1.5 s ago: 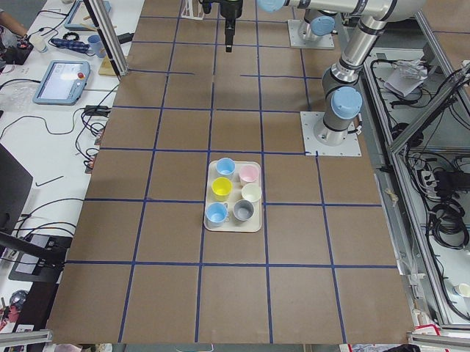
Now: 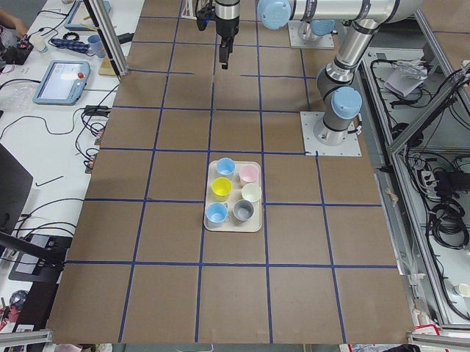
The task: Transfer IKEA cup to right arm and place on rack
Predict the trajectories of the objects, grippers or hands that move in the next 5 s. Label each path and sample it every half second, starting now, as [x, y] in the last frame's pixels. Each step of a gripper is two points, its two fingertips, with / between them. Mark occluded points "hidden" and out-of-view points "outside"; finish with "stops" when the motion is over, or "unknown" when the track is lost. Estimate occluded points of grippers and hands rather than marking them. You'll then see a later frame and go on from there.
robot's left gripper: [225, 66]/[229, 52] [219, 108]/[227, 90] [204, 146]/[216, 129] [203, 167]/[218, 151] [204, 175]/[219, 160] [209, 179]/[224, 165] [211, 181]/[226, 168] [213, 181]/[227, 170] [216, 179]/[225, 172] [219, 174]/[219, 174] [212, 144]/[213, 143]

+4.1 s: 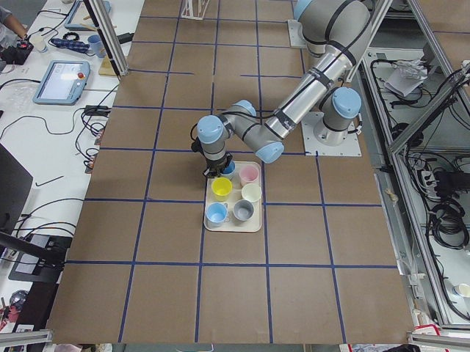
light blue cup: [226, 169] hidden hidden hidden [234, 46] [233, 23] [233, 10] [233, 6] [233, 3] stops
robot's left gripper: [218, 178]/[223, 173] [218, 172]/[218, 171] [213, 132]/[213, 131] [230, 81]/[230, 80] [230, 43]/[230, 43] [231, 24]/[232, 24] [233, 19]/[233, 19] [233, 11]/[233, 11] [235, 8]/[235, 8] stops
robot's right gripper: outside outside outside outside outside outside outside/[226, 4] outside/[227, 10] outside/[228, 9] outside/[231, 4] outside/[237, 4]

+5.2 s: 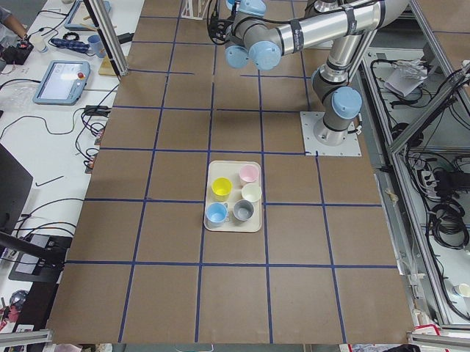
robot's left gripper: [234, 8]/[234, 7] [234, 7]/[234, 6] [233, 10]/[235, 1] [233, 10]/outside [234, 6]/outside [235, 10]/outside [240, 24]/[241, 12] [237, 42]/[237, 31] [229, 58]/[230, 48] [226, 57]/[225, 49] [222, 55]/[220, 42]
robot's right gripper: outside/[239, 4] outside/[240, 4] outside/[240, 3] outside/[239, 2] outside outside outside outside outside/[219, 5] [220, 7]/[223, 6] outside

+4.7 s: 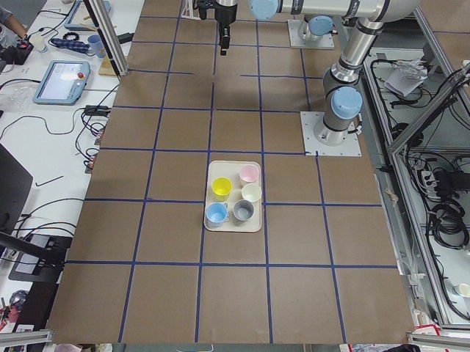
robot's left gripper: [224, 56]/[223, 47] [223, 56]/[221, 41] [224, 55]/[225, 39] [228, 53]/[228, 37] stops
robot's right gripper: [220, 3]/[222, 0] outside outside outside outside outside outside outside outside stops

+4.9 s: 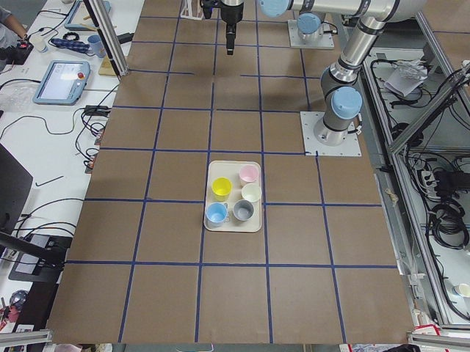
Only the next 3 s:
robot's left gripper: [230, 55]/[231, 39] [229, 55]/[230, 39] [229, 55]/[230, 39] [229, 55]/[230, 39] [228, 54]/[229, 39] [220, 54]/[220, 39] [220, 54]/[221, 40]

